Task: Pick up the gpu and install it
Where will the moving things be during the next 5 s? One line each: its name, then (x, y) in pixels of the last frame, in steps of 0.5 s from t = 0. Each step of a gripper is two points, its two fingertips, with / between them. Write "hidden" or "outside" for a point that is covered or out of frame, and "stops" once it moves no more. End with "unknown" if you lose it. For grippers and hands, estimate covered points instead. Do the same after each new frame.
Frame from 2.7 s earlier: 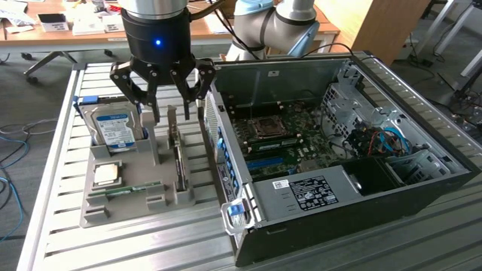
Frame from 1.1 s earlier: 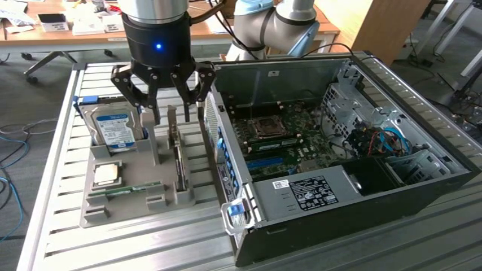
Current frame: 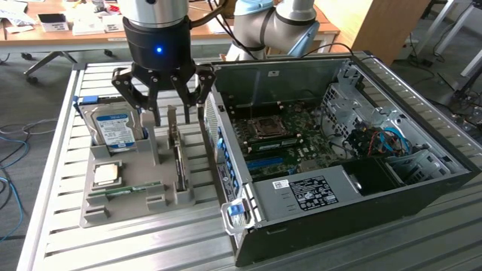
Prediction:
gripper: (186, 120)/(159, 123) (186, 121)/(159, 124) (186, 122)/(159, 124) (186, 122)/(159, 124) (186, 123)/(160, 126) (186, 125)/(160, 128) (186, 125)/(160, 128) (186, 126)/(160, 128) (186, 128)/(160, 130) (186, 130)/(161, 132) (186, 132)/(161, 134)

